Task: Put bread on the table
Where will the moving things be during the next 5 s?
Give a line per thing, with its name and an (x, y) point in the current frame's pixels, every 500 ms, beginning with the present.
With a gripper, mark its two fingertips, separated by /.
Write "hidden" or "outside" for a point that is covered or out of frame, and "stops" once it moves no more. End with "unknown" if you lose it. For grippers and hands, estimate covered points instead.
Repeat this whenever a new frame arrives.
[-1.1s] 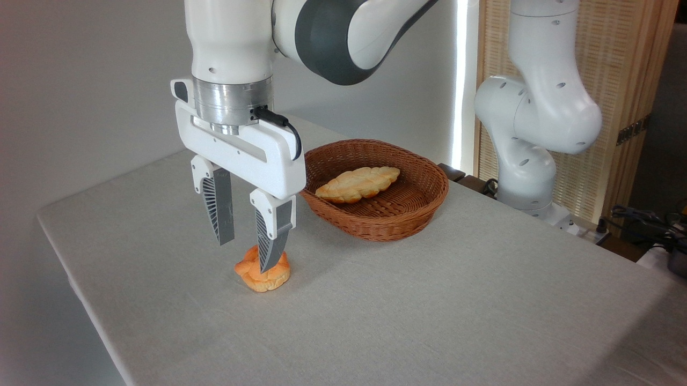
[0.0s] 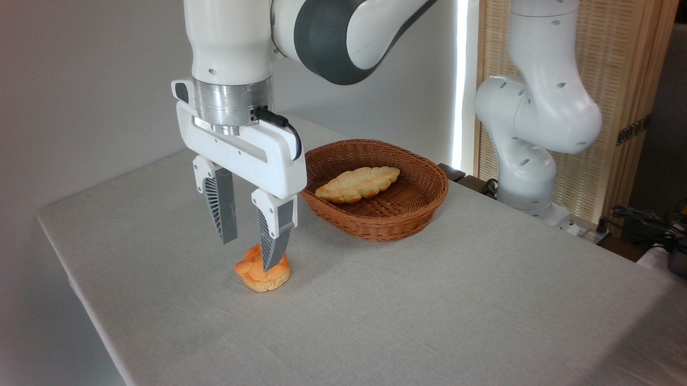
golden croissant: (359, 184) (359, 184) (359, 184) (359, 184) (357, 183) (355, 180) (352, 176) (348, 173) (333, 161) (316, 144) (257, 187)
robot gripper: (229, 241)/(270, 268) (262, 198)/(296, 223) (312, 163)/(335, 185) (341, 162)/(357, 181) (346, 170)/(358, 190) (347, 178)/(354, 202) (343, 178)/(349, 196) (340, 178)/(343, 190) (324, 163)/(327, 174) (307, 146)/(310, 155) (249, 186)/(252, 197)

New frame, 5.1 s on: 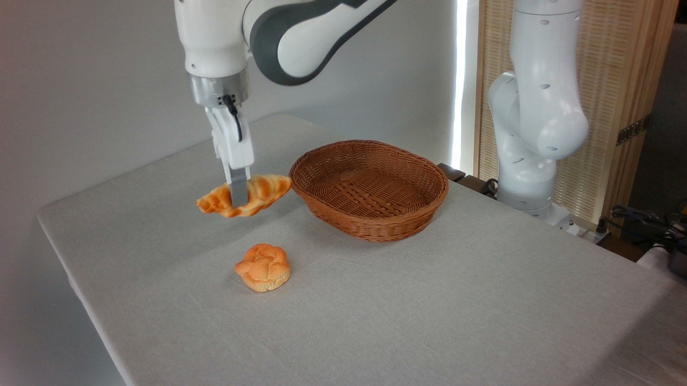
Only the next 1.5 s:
golden croissant: (245, 196) (232, 239) (244, 247) (243, 250)
robot gripper: (237, 194)/(240, 206) (225, 218)/(236, 238) (210, 227)/(230, 252) (216, 237)/(251, 266)

